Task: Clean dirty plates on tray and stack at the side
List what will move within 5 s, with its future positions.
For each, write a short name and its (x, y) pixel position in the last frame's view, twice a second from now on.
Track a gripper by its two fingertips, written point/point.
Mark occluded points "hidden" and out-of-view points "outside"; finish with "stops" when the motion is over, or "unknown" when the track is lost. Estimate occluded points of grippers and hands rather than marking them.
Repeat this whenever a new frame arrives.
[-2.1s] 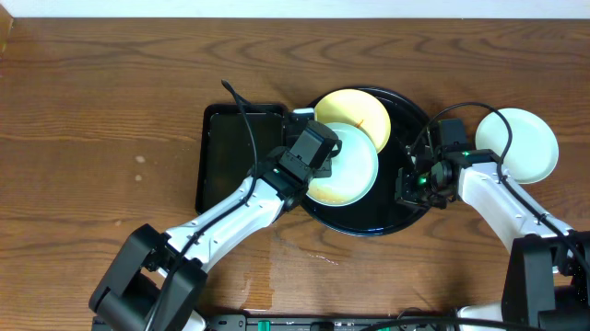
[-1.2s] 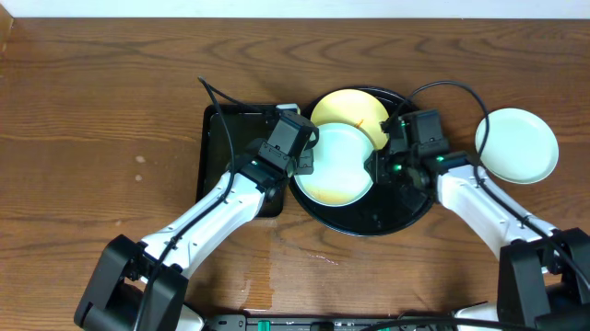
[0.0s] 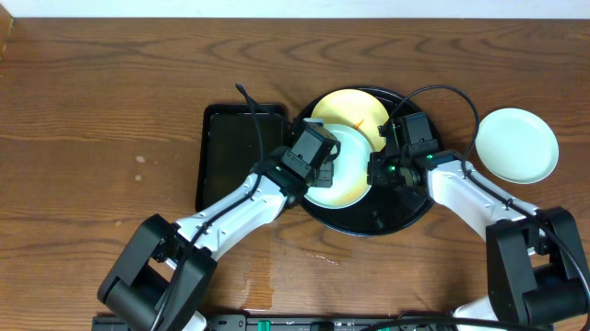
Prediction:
pale green plate: (334, 166) (335, 171) (338, 175) (342, 179) (344, 181) (345, 181) (341, 176) (344, 181) (344, 181) (355, 179) (375, 184)
yellow-orange sponge: (319, 152) (319, 152) hidden hidden hidden hidden hidden hidden (243, 160) stops
robot's left gripper: (315, 161)/(317, 161) (307, 163)/(309, 163) (302, 159)/(304, 159) (310, 163)/(312, 163) (327, 191)/(329, 191) (316, 183)/(318, 183) (302, 156)/(303, 156) (269, 153)/(271, 153) (235, 155)/(238, 154) stops
robot's right gripper: (370, 170)/(370, 170) (373, 175)/(373, 175) (376, 181)/(376, 181) (381, 180)/(381, 180) (383, 182)/(383, 182) (383, 183)/(383, 183) (381, 182)/(381, 182) (384, 184)/(385, 184) (383, 180)/(383, 180) (398, 172)/(398, 172) (416, 172)/(416, 172)

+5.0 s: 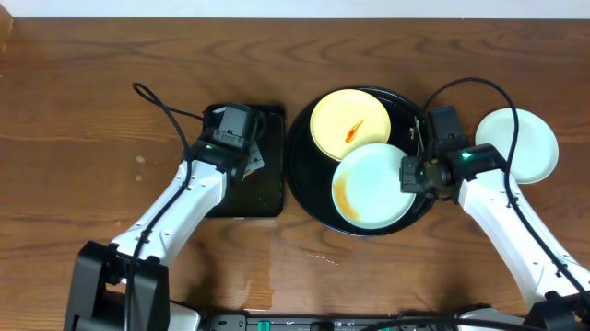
pale green plate: (374, 186) (386, 163) (391, 152) (394, 150) (395, 148) (395, 147) (430, 154) (465, 161) (489, 179) (493, 199) (492, 199)
robot's right gripper: (415, 174)/(415, 174) (426, 153)/(426, 153) (426, 128)/(426, 128) (416, 135)/(416, 135) (424, 130)/(424, 130) (423, 129)/(423, 129) (483, 128)/(483, 128) (550, 145)/(550, 145) (519, 150)/(526, 156) (499, 173)/(523, 192) (533, 190)/(557, 210)

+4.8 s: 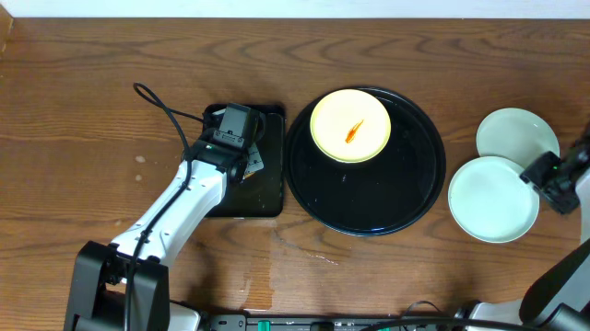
pale green plate: (493, 199) (491, 200) (488, 193) (488, 176) (494, 146) (510, 130) (531, 125) stops
pale green plate: (517, 145) (517, 145) (524, 134) (528, 127) stops
yellow plate: (350, 126) (350, 126) (350, 126) (347, 126) (339, 125) (336, 125) (336, 125) (336, 125) (336, 125) (336, 125) (350, 129)
robot's right gripper: (531, 179)/(552, 198) (516, 207)/(539, 224) (516, 216)/(519, 218) (510, 210)/(510, 210) (525, 161)/(525, 161) (572, 149)/(572, 149) (578, 138)/(583, 146) (484, 137)/(488, 140) (411, 159)/(412, 159) (418, 179)/(418, 179) (435, 188)/(435, 188)

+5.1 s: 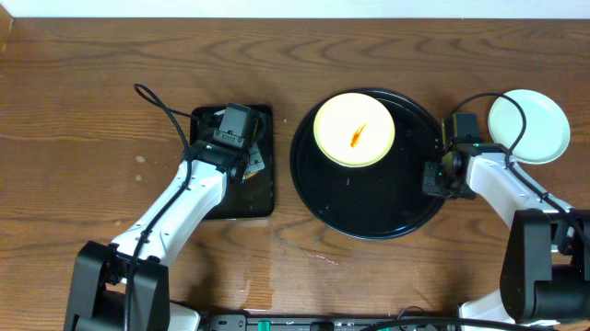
yellow plate: (354, 130) (355, 133) (356, 136) (357, 137) (357, 137) (357, 137) (357, 137) (358, 144) (358, 159) (348, 171) (336, 179)
rectangular black tray: (230, 162) (230, 162) (230, 162) (234, 162) (243, 164) stops
yellow-orange sponge: (243, 160) (244, 158) (245, 156) (255, 154) (270, 155) (280, 151) (281, 146) (284, 149) (306, 154) (333, 160) (344, 170)
robot's left gripper: (235, 159)/(240, 158) (235, 159)/(240, 158) (238, 154)/(240, 153) (248, 148)/(250, 148) (268, 153)/(270, 152) (278, 155)/(280, 155) (277, 143)/(279, 143) (278, 150)/(280, 150) (297, 154)/(299, 154) (334, 157)/(336, 157) (336, 169)/(338, 169)
robot's right gripper: (439, 190)/(439, 190) (444, 187)/(448, 187) (412, 147)/(426, 150) (402, 139)/(417, 144) (396, 140)/(412, 145) (396, 140)/(412, 145) (386, 146)/(398, 149) (394, 159)/(396, 159) (397, 169)/(397, 169) (381, 177)/(381, 177) (370, 181)/(370, 181)

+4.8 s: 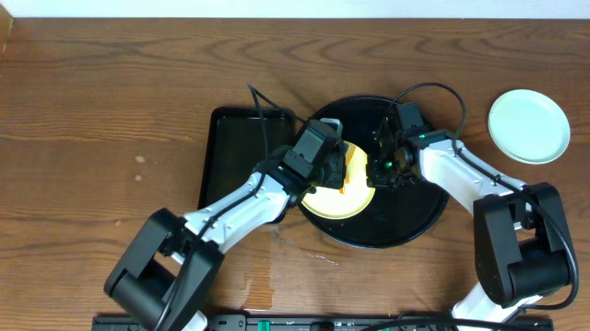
yellow-orange sponge: (341, 166) (347, 176) (348, 181) (329, 168) (322, 161) (320, 157) (320, 157) (323, 163) (326, 169) (329, 166) (331, 156)
robot's left gripper: (337, 163)/(339, 164) (343, 176)/(344, 175) (348, 190)/(350, 189) (320, 165)/(322, 165) (317, 162)/(319, 161) (295, 152)/(297, 152) (317, 161)/(319, 161) (331, 169)/(333, 169) (338, 189)/(340, 189) (312, 151)/(314, 151) (317, 142)/(319, 142)

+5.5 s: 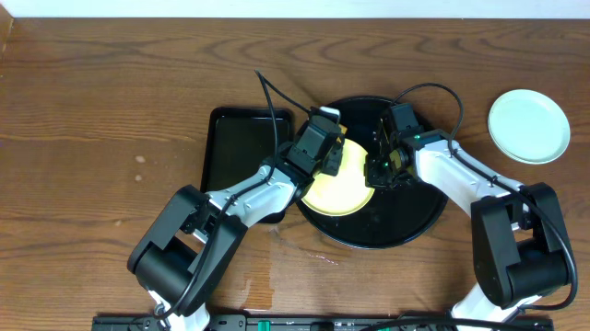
yellow-orange sponge: (333, 147) (332, 150) (322, 155) (290, 155) (258, 157) (248, 164) (251, 169) stops
robot's left gripper: (327, 142)/(329, 142) (325, 146)/(327, 146) (310, 148)/(312, 148) (287, 137)/(289, 138) (247, 148)/(249, 148) (250, 168)/(252, 168) (244, 166)/(257, 165) (232, 171)/(261, 169) (231, 176)/(260, 175) stops
robot's right gripper: (372, 181)/(373, 182) (372, 181)/(373, 182) (372, 182)/(373, 182) (372, 182)/(373, 182) (372, 182)/(374, 182) (372, 182)/(374, 182) (369, 181)/(379, 182) (367, 181)/(379, 182) (373, 180)/(373, 180) (394, 154)/(394, 154) (402, 140)/(408, 139)

